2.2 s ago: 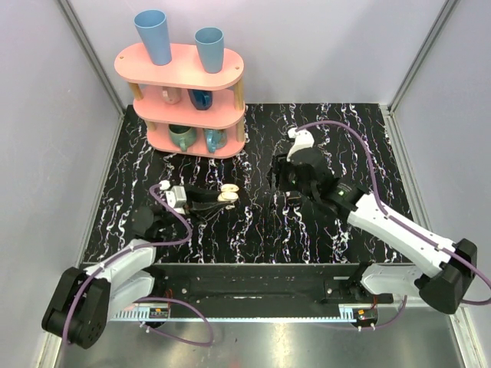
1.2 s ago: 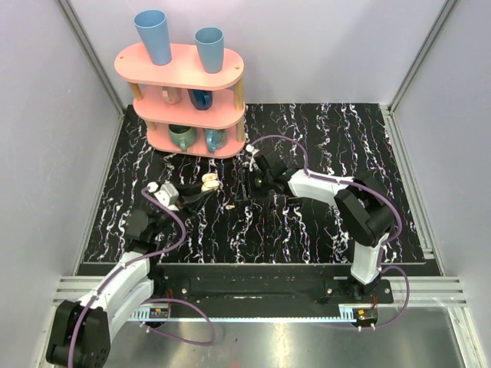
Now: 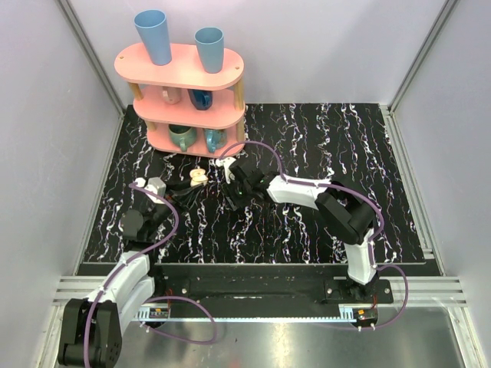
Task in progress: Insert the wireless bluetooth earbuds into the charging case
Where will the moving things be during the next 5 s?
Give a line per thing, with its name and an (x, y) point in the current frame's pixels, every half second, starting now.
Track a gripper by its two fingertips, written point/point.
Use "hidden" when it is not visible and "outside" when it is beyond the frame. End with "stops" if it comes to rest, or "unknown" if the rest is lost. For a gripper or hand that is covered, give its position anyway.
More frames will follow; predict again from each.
right gripper: (227, 201)/(234, 210) (226, 204)/(232, 212) (227, 205)/(232, 212) (228, 205)/(232, 211) (228, 205)/(232, 210) (228, 205)/(232, 209) (228, 204)/(231, 208) (228, 205)/(231, 209) (228, 205)/(231, 209) (228, 200)/(231, 204) (236, 193)/(239, 196)

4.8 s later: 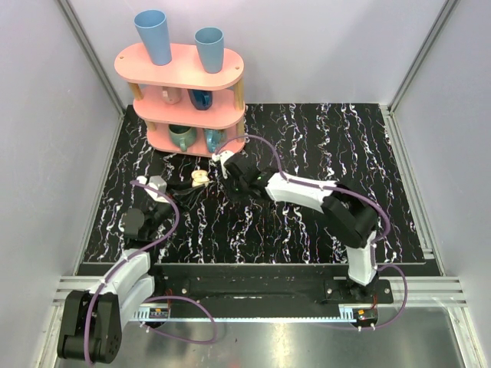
cream earbud charging case: (200, 178) (206, 179) (215, 184) (228, 192) (228, 189) (228, 186) (227, 184) (224, 179) stops
left gripper: (198, 180)/(203, 187) (205, 180)/(208, 187) (214, 183)/(216, 192) (225, 191)/(228, 200) (226, 188)/(228, 198) (226, 186)/(228, 195) (226, 184)/(228, 193) (223, 180)/(226, 189) stops
right gripper: (229, 197)/(232, 200) (250, 184)/(253, 187) (231, 165)/(233, 167) (225, 169)/(226, 171) (225, 172)/(226, 174) (225, 175)/(226, 177) (222, 176)/(223, 179) (221, 176)/(222, 179) (221, 172)/(222, 174) (217, 169)/(218, 171) (215, 170)/(216, 172)

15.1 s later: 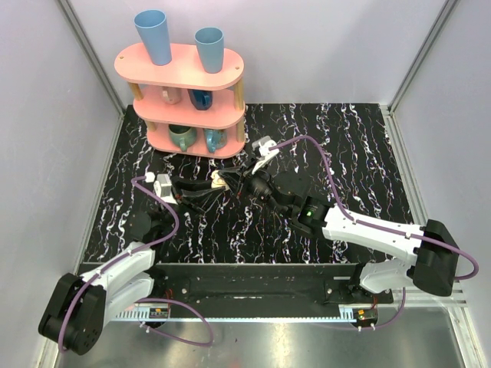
cream earbud charging case: (220, 180) (221, 180) (225, 185) (229, 188) (229, 189) (230, 190) (230, 192) (230, 194) (228, 193) (226, 191) (223, 185)
cream wireless earbud: (220, 182) (221, 183) (226, 187) (229, 190) (229, 191) (230, 192) (231, 194) (231, 195) hidden hidden hidden
left gripper: (219, 181)/(222, 189) (219, 181)/(223, 190) (223, 185)/(226, 194) (226, 188)/(228, 198) (226, 188)/(228, 198) (226, 189)/(229, 200) (227, 190)/(229, 201) (227, 191)/(229, 202) (225, 191)/(228, 201) (223, 188)/(226, 198) (220, 183)/(223, 192)
right gripper: (218, 171)/(219, 175) (221, 171)/(222, 175) (224, 167)/(225, 170) (223, 167)/(225, 170) (224, 174)/(225, 177) (227, 172)/(229, 175) (223, 175)/(224, 178) (222, 178)/(223, 181) (222, 181)/(224, 184) (224, 179)/(226, 182) (232, 173)/(234, 176)

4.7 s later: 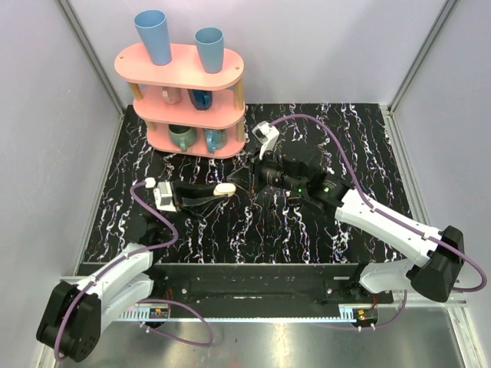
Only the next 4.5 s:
cream earbud charging case: (225, 189) (222, 182) (221, 188) (220, 194) (219, 198) (219, 203) stops
left gripper: (222, 186)/(225, 197) (219, 181)/(222, 190) (219, 186)/(220, 196) (219, 191)/(217, 201) (217, 195)/(215, 205) (217, 200)/(213, 209) (218, 199)/(210, 212) (216, 196)/(205, 212) (209, 182)/(198, 205) (207, 181)/(197, 205)
right gripper: (226, 177)/(228, 180) (237, 171)/(238, 174) (241, 172)/(243, 175) (245, 172)/(247, 176) (243, 174)/(245, 177) (242, 175)/(243, 178) (241, 175)/(243, 179) (243, 176)/(244, 179) (262, 173)/(267, 180) (284, 176)/(290, 184)

